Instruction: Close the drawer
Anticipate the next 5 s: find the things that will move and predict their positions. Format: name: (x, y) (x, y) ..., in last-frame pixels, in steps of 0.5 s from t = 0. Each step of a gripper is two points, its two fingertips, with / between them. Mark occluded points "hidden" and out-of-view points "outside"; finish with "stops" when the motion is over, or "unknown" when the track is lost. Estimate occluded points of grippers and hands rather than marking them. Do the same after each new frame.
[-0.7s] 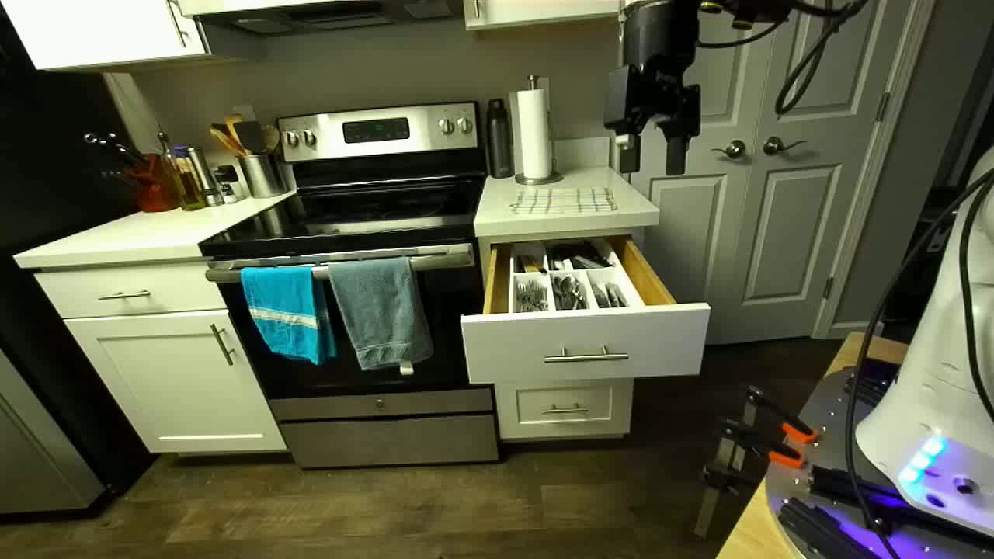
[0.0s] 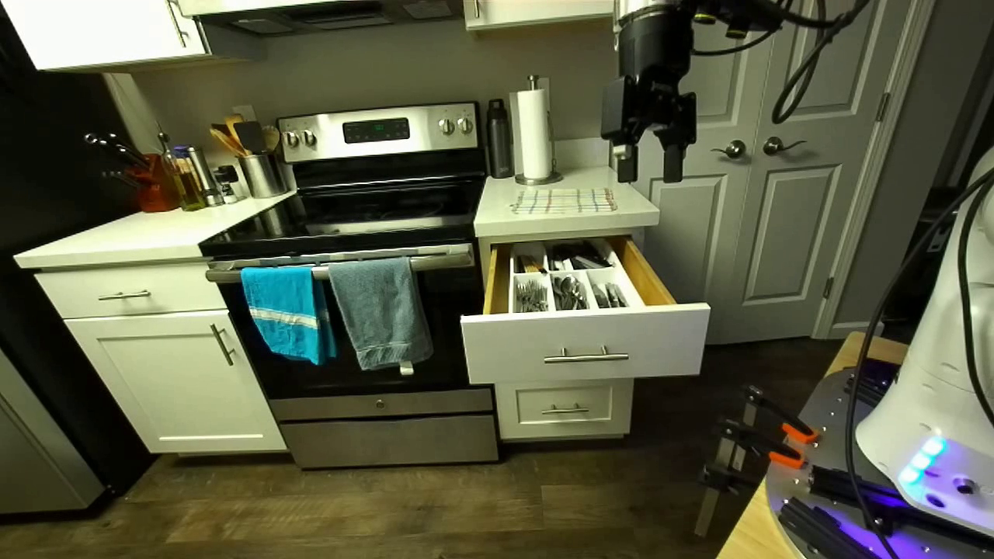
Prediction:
gripper: (673, 182)/(630, 183) (638, 258)/(598, 270) (631, 288)/(594, 305) (614, 305)/(582, 322) (600, 318)/(572, 336) (594, 304)/(568, 320) (590, 278)/(563, 291) (588, 298)/(558, 310) (597, 316)/(567, 327) (596, 315)/(566, 327) (594, 324)/(564, 336)

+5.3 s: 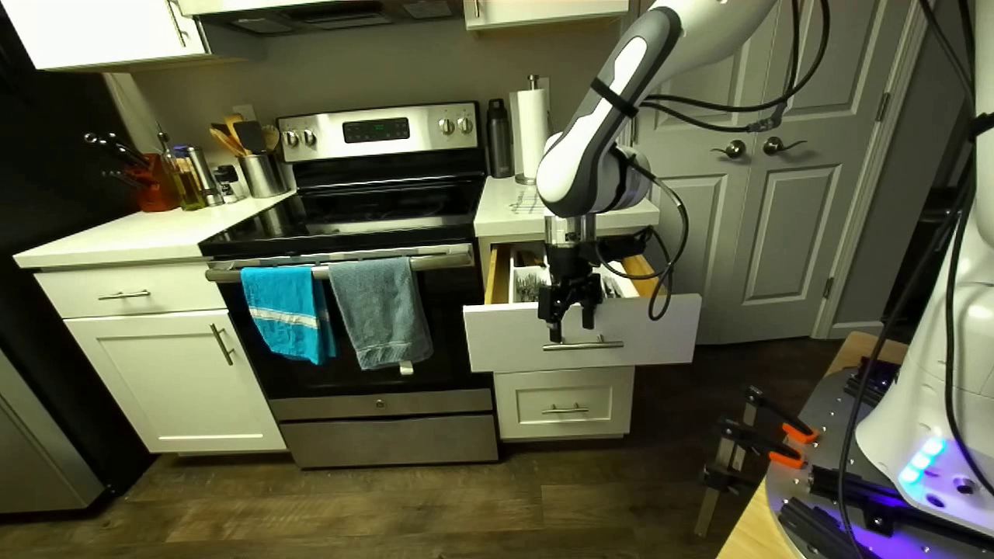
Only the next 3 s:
white cutlery drawer: (579, 304) (578, 300) (575, 292) (570, 282) (566, 270) (563, 265) (562, 263)
gripper: (588, 330)/(558, 342) (578, 323)/(548, 335) (579, 311)/(552, 325) (581, 274)/(552, 283) (564, 247)/(534, 251) (541, 287)/(509, 290) (539, 299)/(506, 301)

